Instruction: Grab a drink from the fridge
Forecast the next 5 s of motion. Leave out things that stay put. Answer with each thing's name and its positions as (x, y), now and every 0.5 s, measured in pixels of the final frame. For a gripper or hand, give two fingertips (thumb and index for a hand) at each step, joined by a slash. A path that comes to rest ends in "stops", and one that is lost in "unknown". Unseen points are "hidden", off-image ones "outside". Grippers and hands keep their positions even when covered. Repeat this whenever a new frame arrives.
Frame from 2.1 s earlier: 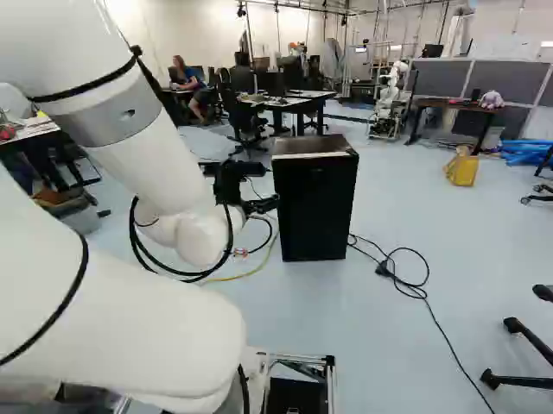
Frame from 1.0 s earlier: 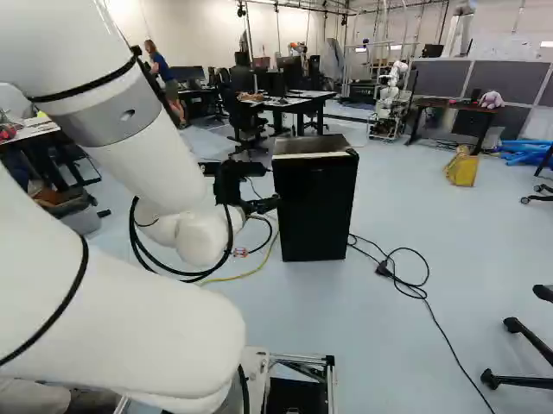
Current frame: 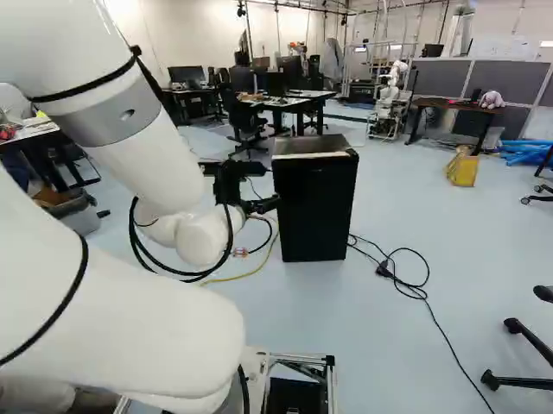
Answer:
black mini fridge door: (314, 209) (314, 212) (314, 216) (314, 220) (314, 224) (314, 227) (316, 228) (323, 231) (328, 234) (325, 235) (322, 236)

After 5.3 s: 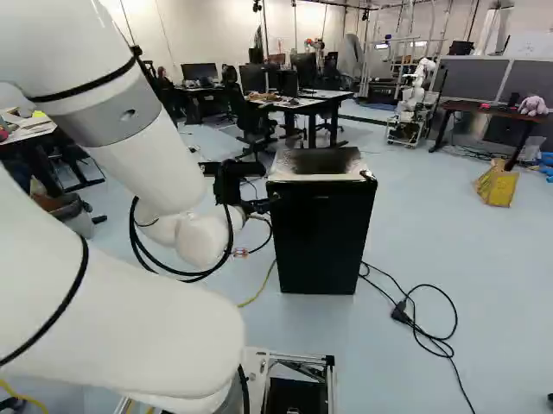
black gripper with orange fingertips: (279, 196)/(241, 187) (277, 193)/(239, 184) (274, 190)/(237, 181) (272, 190)/(234, 180) (272, 191)/(235, 181) (274, 195)/(240, 186) (278, 201)/(246, 191) (281, 206)/(251, 196) (282, 209)/(254, 197) stops
human hand: outside outside outside outside outside outside outside outside (1, 337)/(5, 352) (2, 332)/(17, 346) (2, 332)/(21, 346)

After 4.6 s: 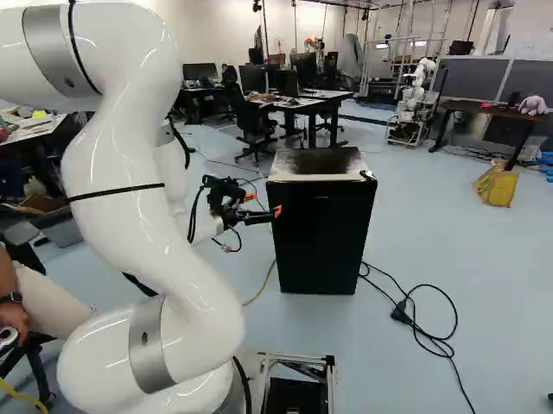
black gripper with orange fingertips: (281, 209)/(256, 196) (280, 208)/(256, 194) (278, 205)/(254, 191) (276, 202)/(255, 187) (278, 200)/(257, 185) (282, 200)/(262, 183) (286, 203)/(267, 184) (287, 204)/(268, 184) (288, 207)/(270, 187) (289, 212)/(273, 192) (290, 220)/(275, 198)

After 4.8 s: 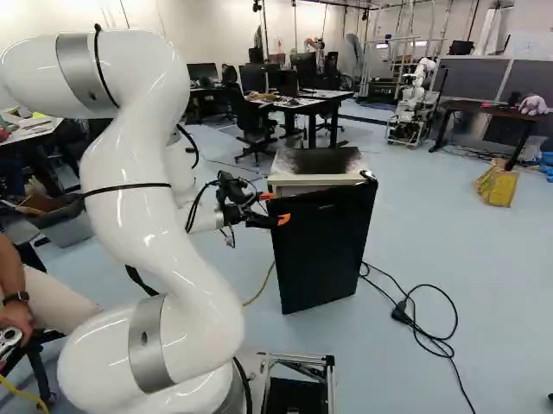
black mini fridge door: (321, 246) (321, 248) (322, 250) (325, 255) (329, 260) (336, 266) (345, 273) (356, 277) (369, 279) (384, 281) (395, 281)
black gripper with orange fingertips: (289, 216)/(274, 196) (291, 225)/(276, 202) (295, 233)/(279, 208) (301, 242)/(287, 215) (310, 253)/(297, 222) (321, 266)/(312, 231) (334, 281)/(333, 241) (349, 293)/(356, 249) (367, 302)/(381, 256) (387, 310)/(409, 263) (406, 316)/(436, 269)

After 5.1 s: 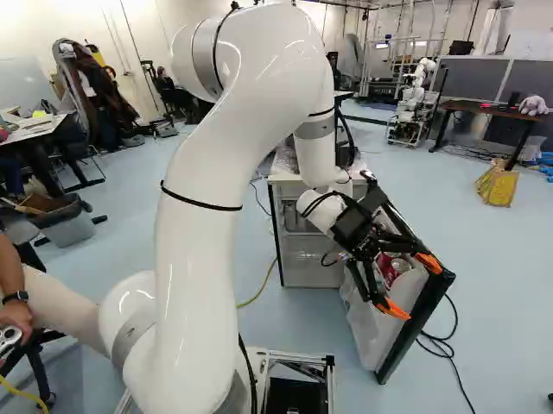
black mini fridge door: (397, 281) (398, 281) (398, 281) (398, 281) (398, 281) (398, 281) (400, 281) (407, 279) stops
black gripper with orange fingertips: (410, 317)/(442, 271) (411, 319)/(443, 273) (406, 316)/(435, 269) (396, 305)/(422, 260) (392, 301)/(415, 257) (390, 296)/(411, 252) (396, 287)/(418, 244) (408, 283)/(432, 242) (411, 283)/(433, 241) (412, 281)/(422, 236) (412, 270)/(403, 226)

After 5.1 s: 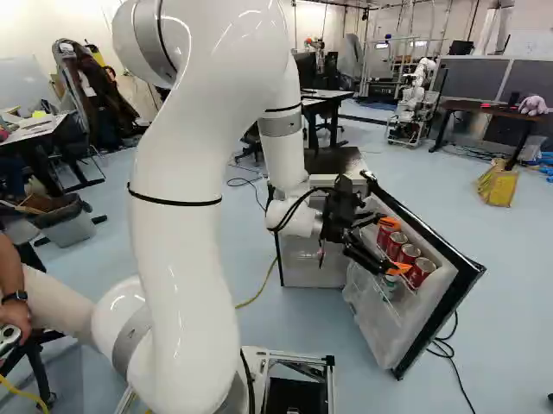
black gripper with orange fingertips: (411, 267)/(398, 223) (397, 252)/(373, 216) (372, 239)/(342, 210) (354, 223)/(321, 205) (341, 218)/(306, 205) (329, 216)/(293, 207) (323, 217)/(288, 211) (320, 225)/(285, 218) (320, 227)/(286, 221) (327, 230)/(293, 221) (336, 233)/(304, 221)

